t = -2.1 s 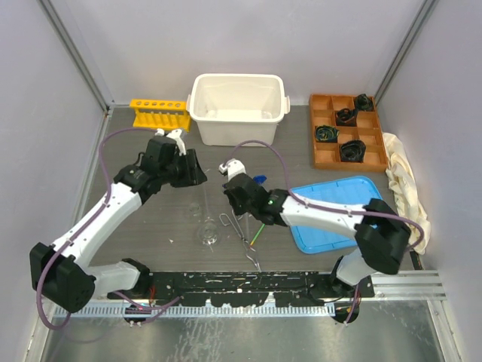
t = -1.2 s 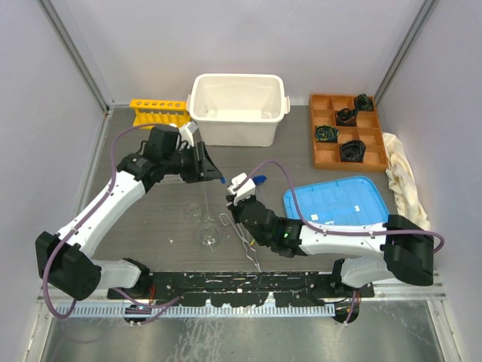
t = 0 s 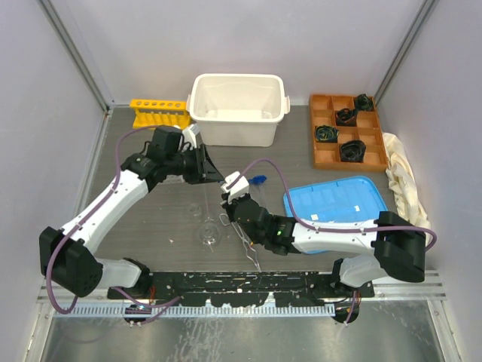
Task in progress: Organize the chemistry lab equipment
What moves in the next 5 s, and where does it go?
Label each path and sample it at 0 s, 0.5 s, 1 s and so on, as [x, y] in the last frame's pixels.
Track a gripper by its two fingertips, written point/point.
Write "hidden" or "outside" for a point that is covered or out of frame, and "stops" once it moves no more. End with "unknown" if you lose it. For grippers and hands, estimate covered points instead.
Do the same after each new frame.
blue-capped test tube: [225, 190] [221, 190] [212, 189] hidden hidden hidden hidden hidden hidden hidden hidden
robot's left gripper: [217, 180]/[223, 178] [218, 179]/[219, 179] [194, 171]/[195, 171] [161, 150]/[162, 150] [167, 147]/[168, 146] [170, 145]/[172, 145] [171, 148]/[172, 147] [171, 150]/[172, 149] [172, 153]/[174, 153] [170, 154]/[178, 152] [165, 152]/[179, 148]
robot's right gripper: [224, 195]/[226, 193] [224, 196]/[226, 195] [223, 198]/[233, 192] [235, 196]/[247, 191] [247, 185]/[259, 181] [252, 181]/[263, 178] [252, 181]/[263, 177] [253, 182]/[264, 179] stops

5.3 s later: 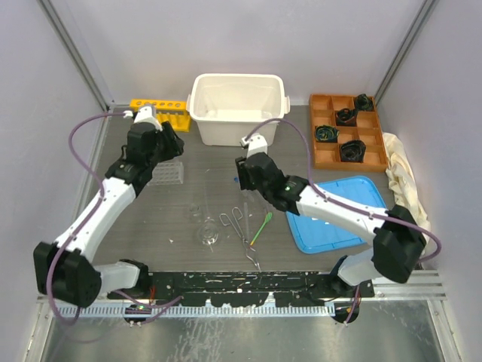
blue-capped test tube: [242, 188] hidden hidden hidden hidden hidden hidden hidden [229, 187] [225, 186] [223, 186]
robot's left gripper: [170, 146]/[183, 142] [171, 186]/[184, 183] [172, 192]/[184, 189] [172, 193]/[184, 190] [173, 194]/[185, 191] [175, 195]/[187, 193] [177, 195]/[189, 192] [192, 177]/[204, 173] [204, 170]/[213, 166] [211, 175]/[219, 171] [216, 181]/[223, 177]
robot's right gripper: [241, 175]/[254, 170] [239, 189]/[245, 187] [237, 193]/[243, 191] [239, 192]/[245, 190] [239, 190]/[245, 187] [239, 190]/[245, 187] [240, 189]/[242, 189] [229, 189]/[231, 188] [231, 193]/[233, 192] [226, 192]/[228, 191] [224, 191]/[226, 189]

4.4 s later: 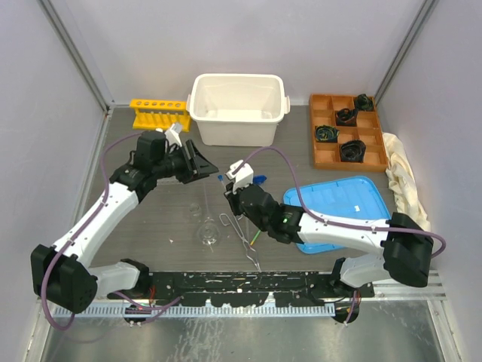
blue-capped test tube: [225, 186] [223, 186] [223, 186] [221, 186] [204, 177] hidden hidden hidden hidden hidden hidden
robot's left gripper: [209, 174]/[217, 169] [215, 181]/[223, 177] [216, 179]/[222, 176] [220, 177]/[221, 177] [208, 172]/[209, 172] [151, 152]/[152, 151] [156, 153]/[157, 153] [162, 150]/[163, 149] [165, 147]/[166, 147] stops
robot's right gripper: [227, 192]/[229, 191] [224, 191]/[226, 189] [223, 192]/[225, 190] [223, 192]/[226, 191] [220, 199]/[231, 192] [240, 196]/[250, 191] [247, 193]/[256, 190] stops

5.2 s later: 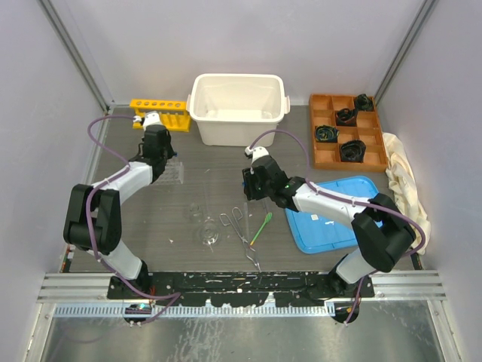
blue-capped test tube: [248, 193] [248, 193] [248, 193] [248, 193] [248, 193] hidden hidden hidden [228, 179] [219, 186] [218, 186]
robot's left gripper: [165, 148]/[167, 147] [164, 149]/[166, 149] [167, 153]/[168, 153] [161, 156]/[175, 153] [148, 138]/[163, 131] [159, 167]/[171, 162] [165, 186]/[176, 182] [169, 188]/[180, 184] [194, 167]/[203, 162] [207, 170]/[215, 165] [210, 173]/[218, 169]
robot's right gripper: [246, 191]/[253, 188] [246, 190]/[254, 187] [246, 190]/[254, 187] [246, 190]/[254, 187] [245, 186]/[253, 184] [246, 193]/[253, 191] [250, 197]/[256, 195] [250, 196]/[252, 196] [228, 187]/[230, 186] [223, 194]/[225, 193] [220, 193]/[223, 192]

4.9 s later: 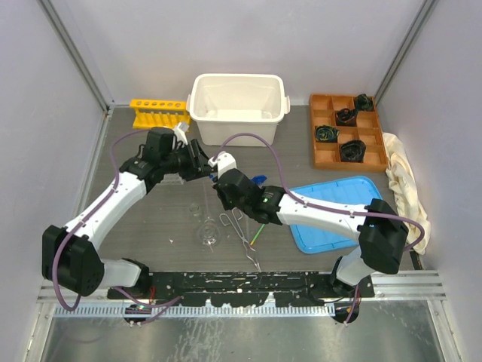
blue-capped test tube: [218, 186] [218, 186] hidden hidden [215, 186] [189, 171] hidden hidden hidden hidden hidden
robot's left gripper: [210, 173]/[218, 169] [210, 175]/[218, 171] [211, 178]/[217, 175] [213, 178]/[215, 177] [213, 178]/[214, 178] [187, 162]/[188, 162] [144, 140]/[145, 140] [155, 145]/[156, 145] [160, 147]/[161, 147] stops
robot's right gripper: [221, 193]/[223, 192] [221, 193]/[223, 192] [221, 193]/[223, 192] [221, 193]/[223, 191] [219, 196]/[227, 191] [227, 198]/[239, 191] [242, 193]/[254, 188] [249, 185]/[261, 181] stops

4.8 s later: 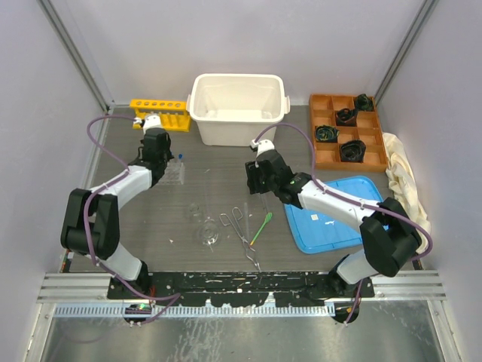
blue-capped test tube: hidden hidden hidden [255, 190] hidden hidden hidden hidden hidden hidden [233, 186]
robot's left gripper: [161, 150]/[162, 150] [162, 152]/[163, 151] [161, 155]/[167, 154] [150, 154]/[168, 147] [168, 170]/[180, 164] [172, 191]/[184, 186] [173, 196]/[184, 191] [175, 199]/[186, 194] [179, 200]/[189, 194] [184, 198]/[195, 192] [189, 185]/[200, 179]
robot's right gripper: [249, 183]/[261, 180] [250, 183]/[261, 179] [250, 183]/[261, 179] [248, 183]/[260, 179] [246, 188]/[257, 185] [249, 191]/[259, 188] [249, 189]/[259, 187] [254, 187]/[263, 184] [254, 189]/[259, 188] [256, 193]/[259, 192] [250, 193]/[252, 193]

